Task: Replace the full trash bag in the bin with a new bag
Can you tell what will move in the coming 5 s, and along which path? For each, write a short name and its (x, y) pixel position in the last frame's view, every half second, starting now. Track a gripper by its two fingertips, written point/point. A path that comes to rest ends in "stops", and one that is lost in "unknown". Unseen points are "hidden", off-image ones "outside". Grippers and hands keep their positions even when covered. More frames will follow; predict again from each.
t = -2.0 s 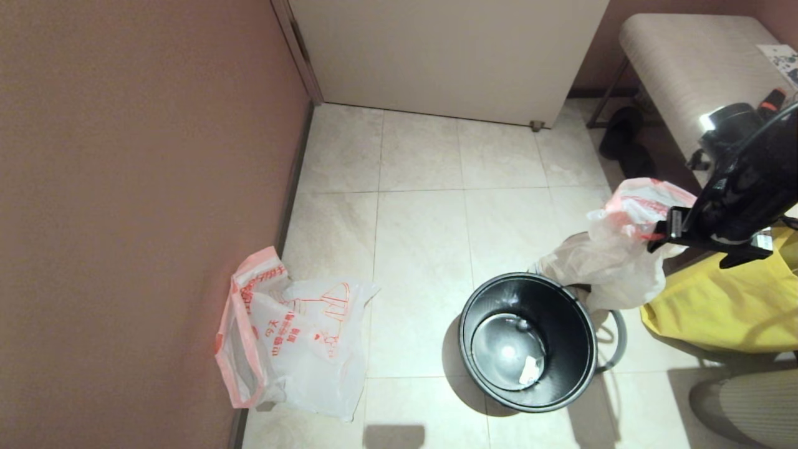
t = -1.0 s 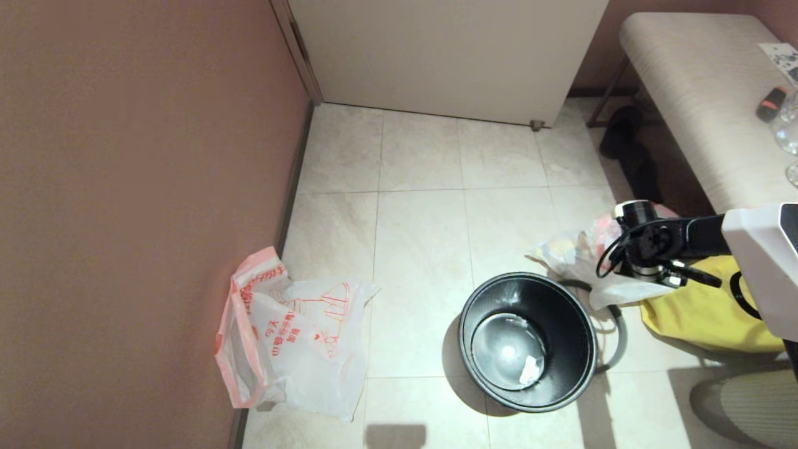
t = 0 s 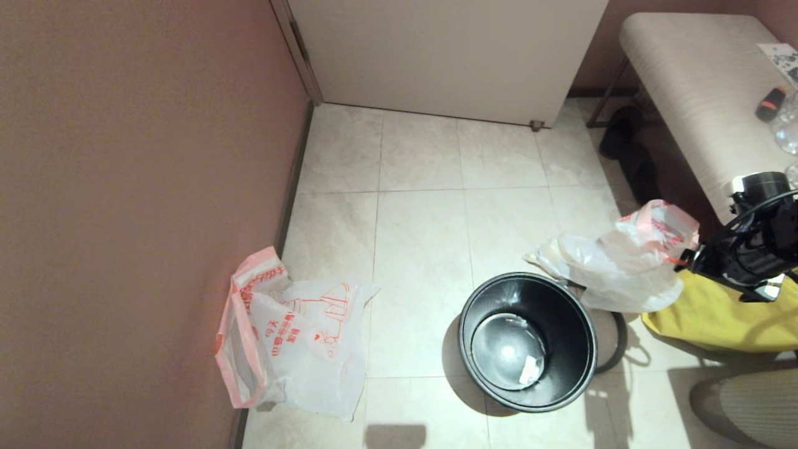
filled white trash bag: (621, 259) (621, 258) (619, 255) (617, 251) (621, 257) (633, 267) (643, 276) (638, 287) (619, 304) (609, 309) (610, 295)
robot's right gripper: (675, 268)/(740, 294) (697, 266)/(779, 280) (679, 226)/(756, 250) (699, 222)/(791, 235) (688, 271)/(778, 292) (723, 320)/outside (755, 356)/outside (734, 350)/outside (676, 334)/(754, 330) (632, 304)/(696, 315) (614, 276)/(673, 302)

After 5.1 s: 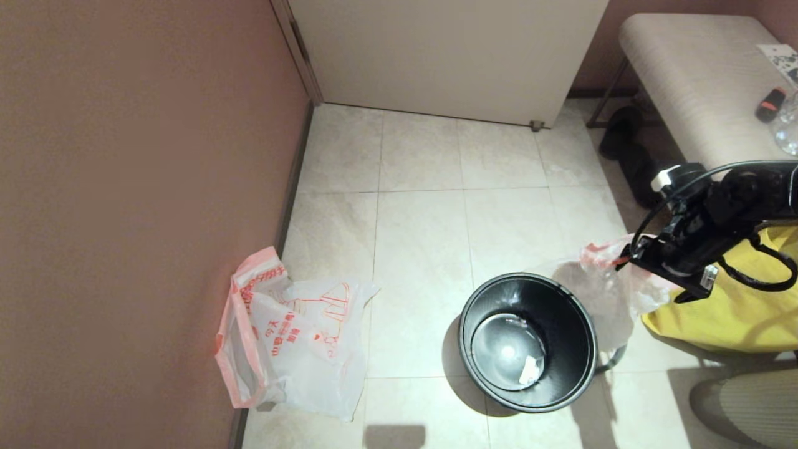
filled white trash bag: (611, 291) (608, 266) (605, 240) (602, 218) (594, 229) (586, 240) (584, 242) (593, 240) (586, 261) stops
robot's right gripper: (617, 268)/(676, 296) (630, 217)/(677, 257) (640, 189)/(684, 229) (646, 142)/(677, 191) (638, 184)/(669, 228) (637, 220)/(685, 254) (625, 245)/(674, 273) (650, 195)/(699, 235) (621, 300)/(681, 318) (612, 297)/(666, 317) (607, 273)/(653, 305)

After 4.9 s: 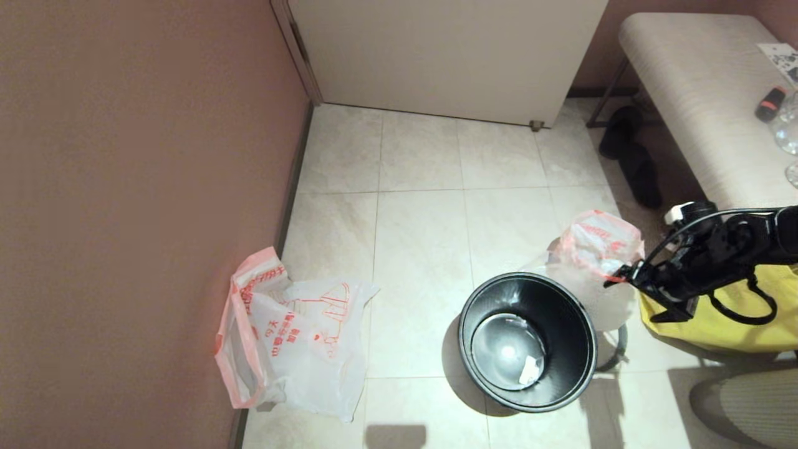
filled white trash bag: (589, 267) (591, 245) (600, 206) (604, 192) (651, 215) (676, 219) (669, 199) (651, 192) (624, 192) (594, 194) (563, 197)
robot's left gripper: outside outside outside outside outside outside outside (58, 335)/(59, 336) (313, 176)/(314, 176) (449, 114)/(464, 116) (459, 164)/(499, 176)
robot's right gripper: (605, 284)/(652, 315) (622, 207)/(645, 251) (649, 85)/(693, 131) (678, 102)/(743, 147) (736, 95)/outside (746, 85)/outside (767, 49)/outside (727, 52)/(795, 113) (696, 42)/(759, 103) (669, 52)/(728, 105) (585, 73)/(637, 111)

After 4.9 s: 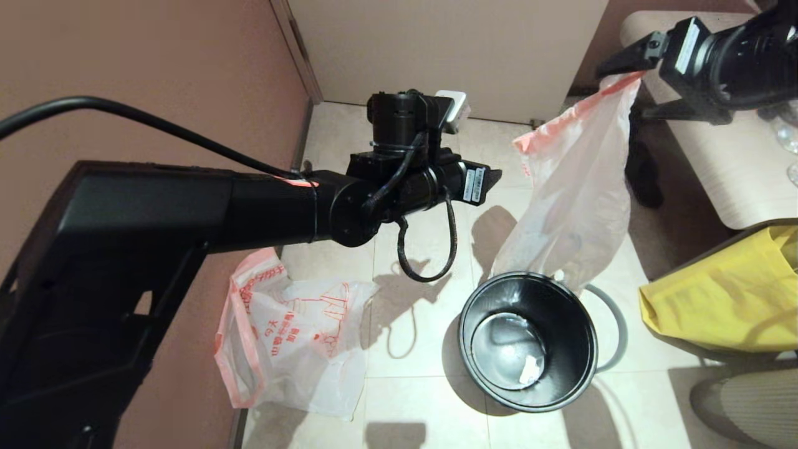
filled white trash bag: (569, 196) (529, 207) (490, 217) (459, 221) (446, 208) (442, 228) (391, 202) (338, 173) (338, 200) (343, 231) (333, 237)
robot's left gripper: (460, 162)/(498, 173) (447, 167)/(499, 182) (433, 157)/(493, 174) (441, 164)/(469, 172) (457, 175)/(458, 175) (434, 182)/(435, 183) (360, 142)/(361, 142) (329, 135)/(330, 135) (312, 141)/(343, 144) (328, 183)/(360, 188) (315, 216)/(316, 216)
robot's right gripper: (595, 70)/(647, 110) (524, 95)/(580, 123) (474, 119)/(538, 140) (465, 119)/(533, 140) (459, 96)/(528, 132) (490, 54)/(558, 106) (565, 100)/(628, 140) (593, 147)/(658, 181) (605, 165)/(671, 198) (634, 223)/(705, 250) (667, 259)/(731, 282)

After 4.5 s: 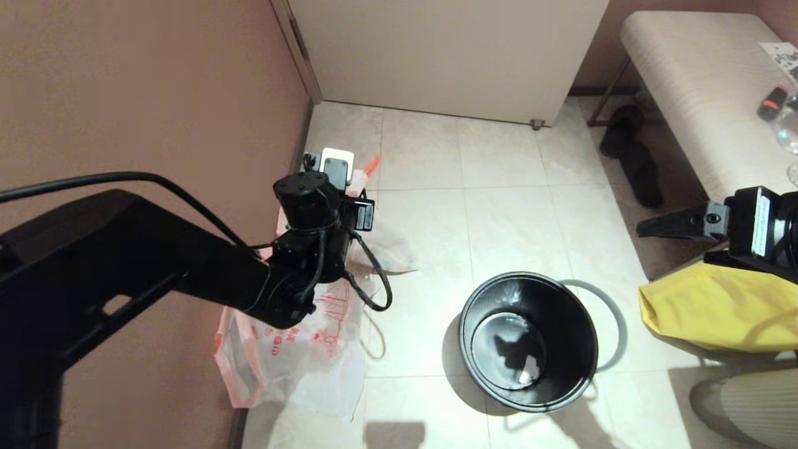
filled white trash bag: (343, 233) (333, 237) (322, 240) (315, 240) (321, 225) (326, 210) (329, 200) stops
robot's left gripper: (329, 186)/(359, 191) (312, 219)/(313, 219) (287, 215)/(289, 215) (278, 141)/(279, 141) (273, 76)/(286, 76) (289, 166)/(324, 172) (286, 230)/(337, 228) (291, 285)/(303, 285) (279, 335)/(280, 335) (249, 380)/(269, 376) (230, 397)/(275, 384)
robot's right gripper: (636, 225)/(707, 252) (672, 262)/(732, 283) (750, 317)/(751, 317) (757, 365)/(759, 366) (740, 383)/(742, 383) (752, 403)/(753, 403) (785, 443)/(787, 444) outside (719, 448)/outside outside outside

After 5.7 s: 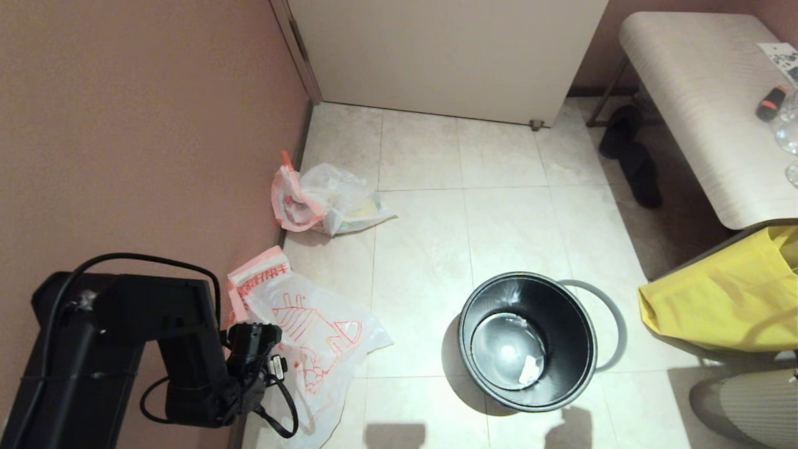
robot's left gripper: (226, 381)/(276, 365) (247, 370)/(269, 363) (254, 371)/(255, 371) (267, 379)/(268, 378) (273, 372)/(274, 372) (234, 373)/(263, 370) (235, 372)/(277, 370) (240, 367)/(287, 371) (253, 346)/(297, 358) (253, 330)/(298, 336) (250, 337)/(295, 331)
robot's right gripper: outside (705, 448)/(706, 448) (701, 440)/(702, 441) (701, 435)/(703, 436) (701, 436)/(703, 437) (701, 436)/(702, 437) (700, 434)/(701, 435) (703, 431)/(705, 432) (699, 428)/(701, 428) (690, 428)/(692, 428) (684, 432)/(685, 432)

